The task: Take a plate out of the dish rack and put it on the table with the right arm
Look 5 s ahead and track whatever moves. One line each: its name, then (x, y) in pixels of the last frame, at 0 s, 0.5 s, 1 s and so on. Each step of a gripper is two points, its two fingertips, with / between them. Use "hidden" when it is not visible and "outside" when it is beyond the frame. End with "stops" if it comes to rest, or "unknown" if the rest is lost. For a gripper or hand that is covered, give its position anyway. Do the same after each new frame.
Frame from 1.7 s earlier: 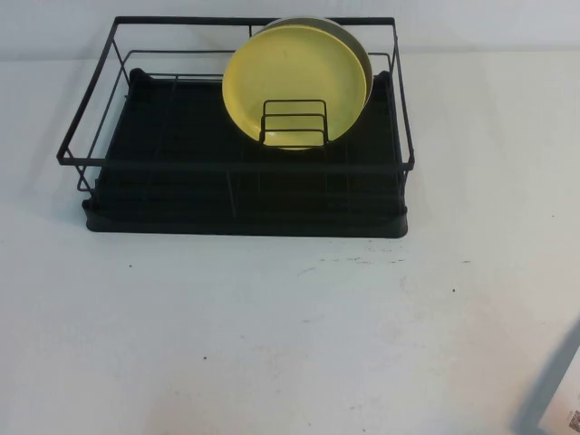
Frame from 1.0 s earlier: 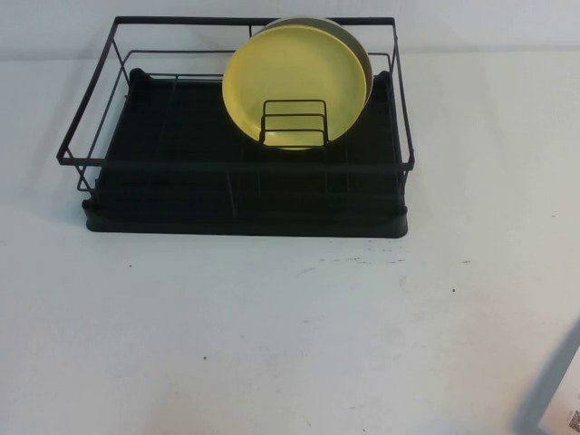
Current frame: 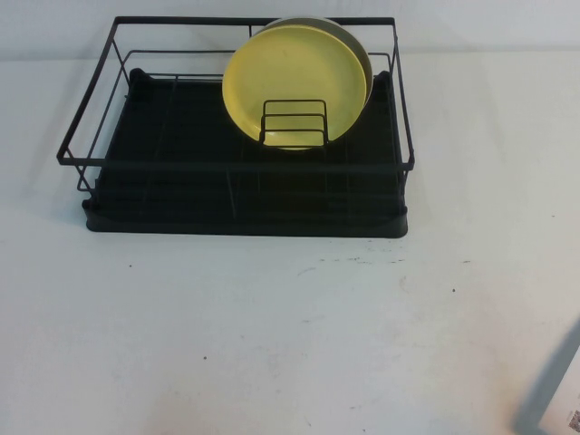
yellow plate: (295, 88) (295, 88) (295, 88) (295, 88) (295, 88) (295, 88) (295, 88) (295, 88) (296, 98) (296, 103) (296, 103)
robot's right gripper: outside outside outside (551, 189)/(551, 189) (445, 104)/(445, 104) (368, 59)/(373, 54) (342, 80)/(356, 64) (338, 89)/(352, 74) (343, 76)/(357, 61) (342, 70)/(357, 54) (341, 69)/(357, 53)

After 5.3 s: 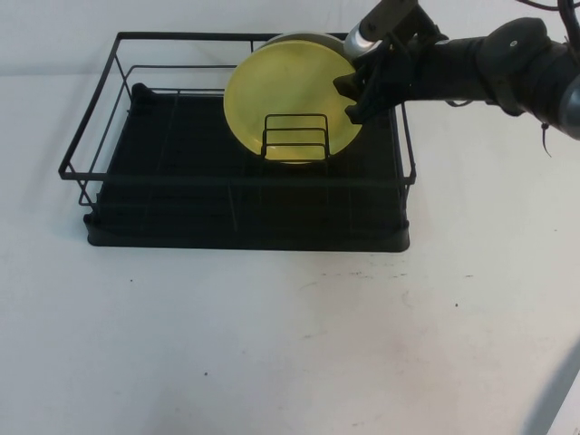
yellow plate: (295, 101) (295, 101) (295, 101) (295, 101) (291, 87) (288, 55) (306, 34) (373, 80) (349, 270) (311, 296) (296, 295)
robot's right gripper: (336, 76)/(352, 61) (337, 75)/(353, 60) (337, 84)/(353, 70) (342, 81)/(353, 72) (347, 75)/(349, 73) (349, 18)/(352, 16) outside (486, 74)/(489, 73) (437, 275)/(440, 275) (382, 300)/(385, 301) (361, 304)/(364, 305)

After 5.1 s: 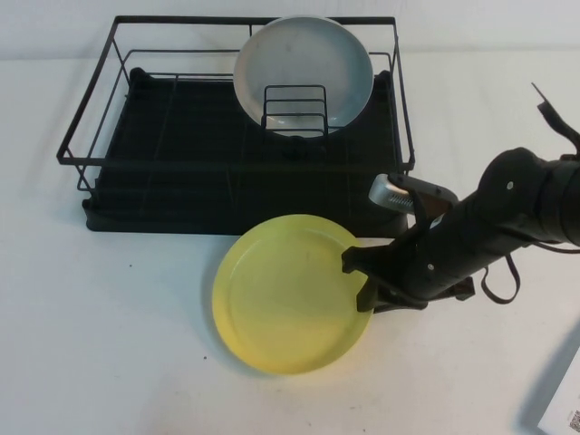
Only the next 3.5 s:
robot's right gripper: (360, 307)/(363, 307) (358, 311)/(377, 315) (378, 290)/(395, 290) (480, 286)/(480, 286) (520, 328)/(520, 328) outside outside outside

